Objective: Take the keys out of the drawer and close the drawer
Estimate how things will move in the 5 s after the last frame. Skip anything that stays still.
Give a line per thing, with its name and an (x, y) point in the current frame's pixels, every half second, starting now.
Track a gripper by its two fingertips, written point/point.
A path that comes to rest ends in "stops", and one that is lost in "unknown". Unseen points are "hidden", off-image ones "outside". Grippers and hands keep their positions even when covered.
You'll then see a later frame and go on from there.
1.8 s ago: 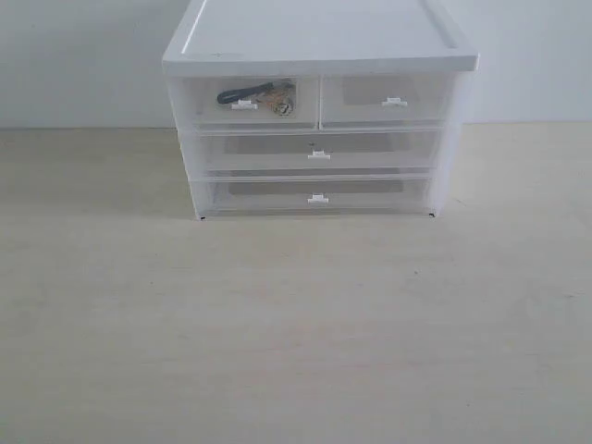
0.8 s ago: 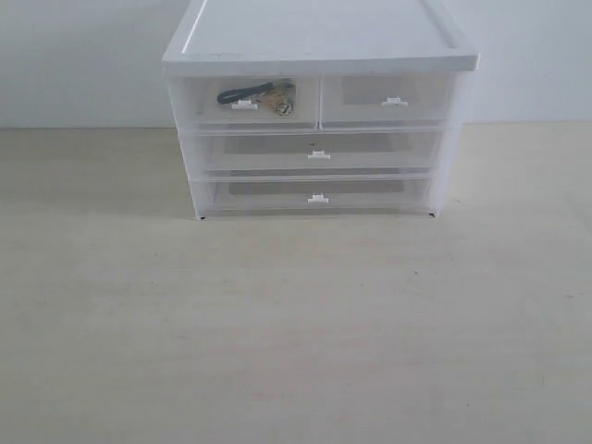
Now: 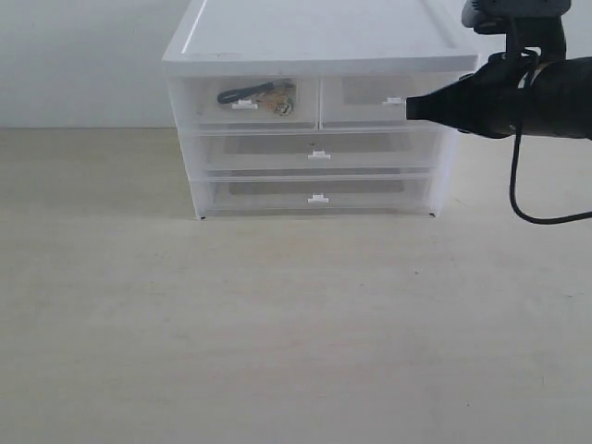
robot's left gripper: outside outside outside outside outside outside outside (87, 101)/(91, 101) (185, 86)/(187, 89) (212, 133)/(217, 147) (219, 97)/(227, 128)
robot's right gripper: (442, 107)/(443, 107) (439, 82)/(440, 82) (410, 86)/(410, 86) (401, 92)/(401, 92) stops

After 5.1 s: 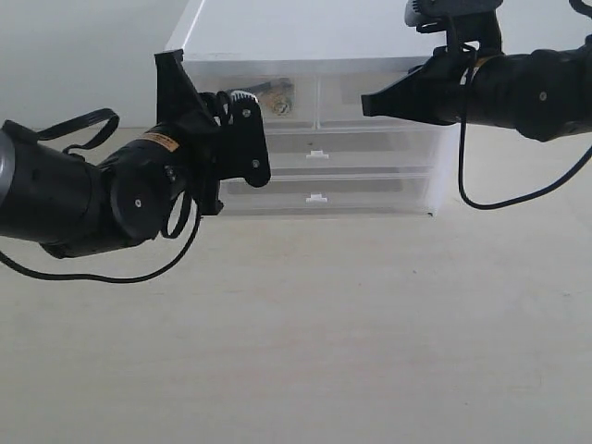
robot's left gripper: (220, 97)/(227, 128) (224, 101)/(229, 128) (228, 83)/(234, 108) (236, 87)/(241, 112) (240, 94)/(241, 101) (238, 96)/(239, 100) (231, 101)/(231, 104) (226, 107)/(227, 110) (214, 94)/(218, 117) (211, 80)/(215, 101) (217, 94)/(218, 97)

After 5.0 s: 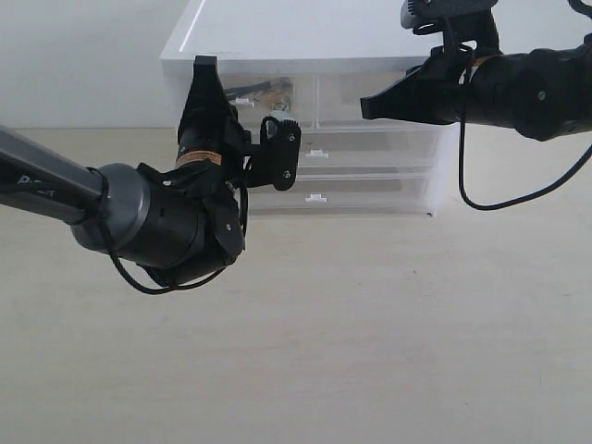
robot's left gripper: (217, 94)/(218, 97) (215, 96)/(215, 99) (200, 109)/(201, 112) (183, 131)/(186, 132) (212, 118)/(218, 116) (223, 133)/(233, 115) (232, 112)/(241, 92) (239, 109)/(247, 88) (244, 107)/(245, 104) (246, 107)/(247, 103) (247, 113)/(248, 110)

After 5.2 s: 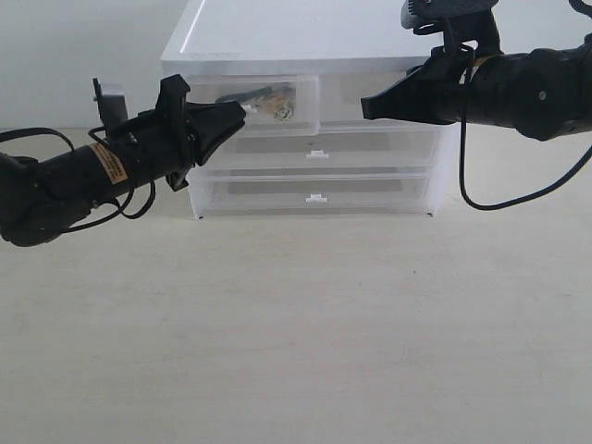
keys with black strap: (265, 102) (265, 114) (259, 126) (260, 134) stops
small clear plastic drawer: (248, 102) (245, 111) (240, 121) (238, 127) stops
robot's left gripper: (247, 116)/(247, 113) (241, 129)/(242, 126) (233, 141)/(234, 138) (228, 150)/(229, 147) (230, 135)/(230, 133) (162, 154)/(163, 153) (126, 164)/(127, 163) (102, 169)/(104, 169) stops
robot's right gripper: (400, 91)/(400, 91) (400, 91)/(400, 91) (400, 91)/(400, 91) (400, 91)/(400, 91) (400, 91)/(400, 91) (400, 91)/(402, 90) (375, 105)/(424, 97) (378, 33)/(429, 24) (271, 56)/(320, 45) (207, 78)/(254, 63) (213, 120)/(253, 99)

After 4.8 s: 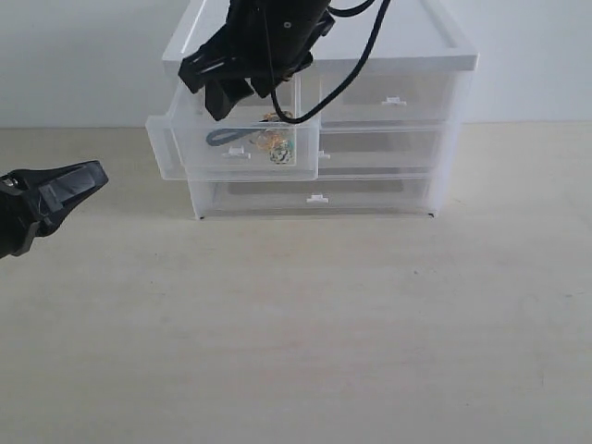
robot's left gripper: (102, 169)/(104, 169) (102, 170)/(105, 169) (109, 176)/(111, 175) (119, 179)/(122, 179) stops
robot's right gripper: (209, 114)/(251, 95) (218, 124)/(255, 100) (222, 127)/(254, 97) (227, 82)/(264, 56) (216, 82)/(254, 59) (206, 94)/(247, 74) (219, 128)/(255, 105) (231, 143)/(262, 117) (231, 144)/(259, 115) (242, 148)/(258, 129) (247, 143)/(256, 134)

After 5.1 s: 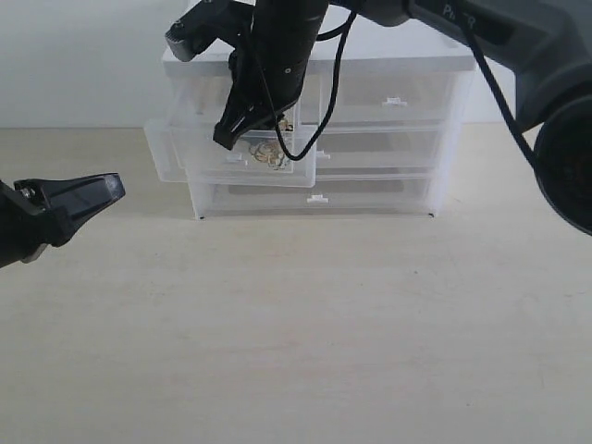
keys with black strap: (263, 145) (267, 137) (265, 99) (271, 50) (293, 34) (339, 67) (355, 158) (363, 263) (368, 327) stops
robot's left gripper: (120, 183)/(122, 183) (120, 183)/(122, 183) (120, 183)/(122, 183) (120, 183)/(122, 183) (120, 183)/(122, 183) (121, 184)/(124, 184) (122, 185)/(124, 185) (123, 186)/(125, 187) (129, 194)/(131, 194) (164, 188)/(166, 189) (195, 186)/(197, 187)
robot's right gripper: (250, 141)/(253, 138) (250, 111)/(252, 109) (229, 47)/(230, 46) outside outside outside (330, 127)/(332, 125) (322, 191)/(332, 184) (314, 179)/(322, 174) (283, 203)/(283, 203) (271, 174)/(272, 174)

